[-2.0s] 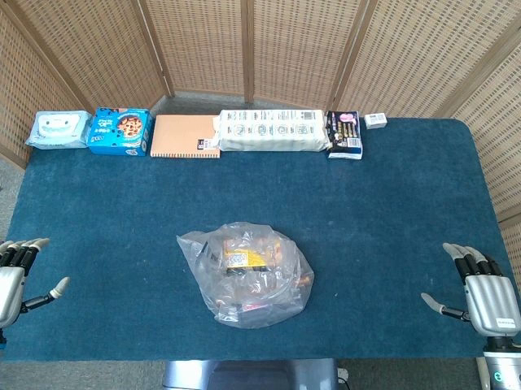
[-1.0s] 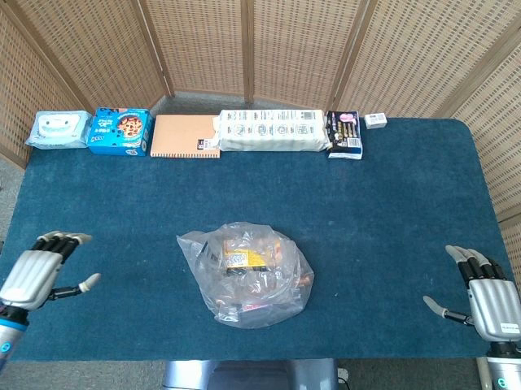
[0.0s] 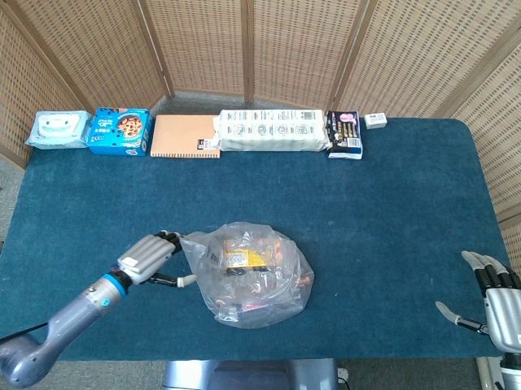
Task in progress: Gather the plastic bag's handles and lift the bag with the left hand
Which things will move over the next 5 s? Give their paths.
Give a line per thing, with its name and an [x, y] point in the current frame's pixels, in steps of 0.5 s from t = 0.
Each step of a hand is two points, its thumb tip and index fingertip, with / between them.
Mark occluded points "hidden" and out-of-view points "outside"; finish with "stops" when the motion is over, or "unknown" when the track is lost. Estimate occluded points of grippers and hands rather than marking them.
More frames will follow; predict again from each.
translucent plastic bag with groceries: [252, 274] [255, 275] [256, 275] [256, 273] [256, 273] [256, 274] [256, 273] [254, 272] [253, 271] [254, 268] [258, 265]
left robot hand: [195, 277]/[194, 241] [218, 279]/[219, 245] [232, 273]/[238, 247] [230, 253]/[252, 242] [215, 238]/[244, 243] [228, 238]/[251, 248] [234, 219]/[254, 233] [210, 204]/[236, 221] [192, 199]/[211, 224] [195, 197]/[207, 226] [199, 190]/[213, 224]
right robot hand: [436, 302]/[462, 252] [441, 304]/[469, 254] [442, 304]/[470, 254] [444, 305]/[473, 254] [444, 305]/[472, 254] [447, 305]/[476, 255] [449, 305]/[479, 255] [447, 304]/[476, 254] [443, 300]/[471, 249] [434, 291]/[458, 239] [417, 279]/[433, 227]

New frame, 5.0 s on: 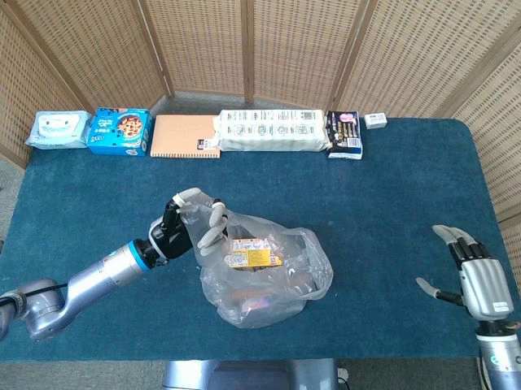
left robot hand: [199, 190]/[213, 224] [203, 188]/[217, 222] [215, 186]/[228, 219] [220, 186]/[233, 220] [226, 186]/[239, 220] [230, 187]/[243, 222] [230, 187]/[243, 221] [220, 186]/[233, 220] [214, 189]/[227, 221] [212, 193]/[225, 226] [220, 198]/[233, 231]
right robot hand: [417, 279]/[433, 227] [388, 271]/[401, 219] [363, 271]/[374, 219] [349, 272]/[356, 219] [327, 277]/[333, 224] [313, 282]/[314, 228] [305, 279]/[311, 226] [312, 271]/[318, 229] [316, 265]/[322, 220] [318, 258]/[323, 209] [320, 251]/[326, 196]

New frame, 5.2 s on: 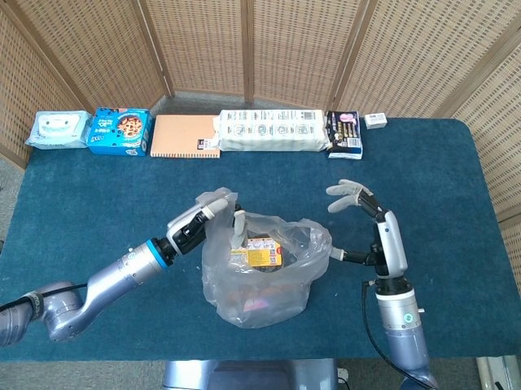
left robot hand: [226, 201]/[239, 233] [247, 213]/[259, 242] [265, 224]/[277, 248] [276, 232]/[290, 250] [286, 239]/[303, 249] [290, 238]/[308, 246] [281, 236]/[303, 245] [275, 236]/[305, 246] [285, 239]/[316, 255] [289, 237]/[308, 260] [282, 221]/[289, 252]
right robot hand: [321, 249]/[327, 191] [312, 248]/[317, 185] [305, 247]/[312, 180] [297, 247]/[303, 179] [292, 242]/[298, 175] [291, 239]/[297, 172] [293, 237]/[300, 168] [286, 230]/[294, 163] [279, 226]/[285, 159] [275, 218]/[285, 153] [276, 210]/[289, 148]

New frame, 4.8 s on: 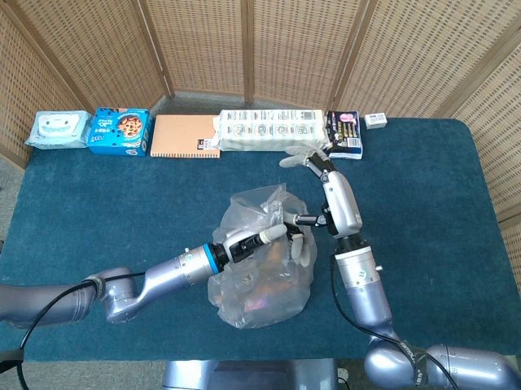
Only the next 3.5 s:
translucent plastic bag with groceries: [261, 258] [260, 256] [260, 256] [260, 256] [260, 253] [260, 252] [260, 234] [262, 210]
left robot hand: [286, 228]/[296, 258] [278, 210]/[279, 243] [269, 200]/[272, 236] [265, 197]/[267, 235] [260, 193]/[264, 232] [256, 177]/[262, 219] [271, 158]/[261, 202] [289, 151]/[260, 194]
right robot hand: [273, 213]/[286, 149] [282, 206]/[293, 145] [304, 210]/[315, 146] [329, 212]/[341, 149] [344, 220]/[358, 157] [378, 224]/[395, 168] [387, 230]/[403, 182] [392, 235]/[406, 192]

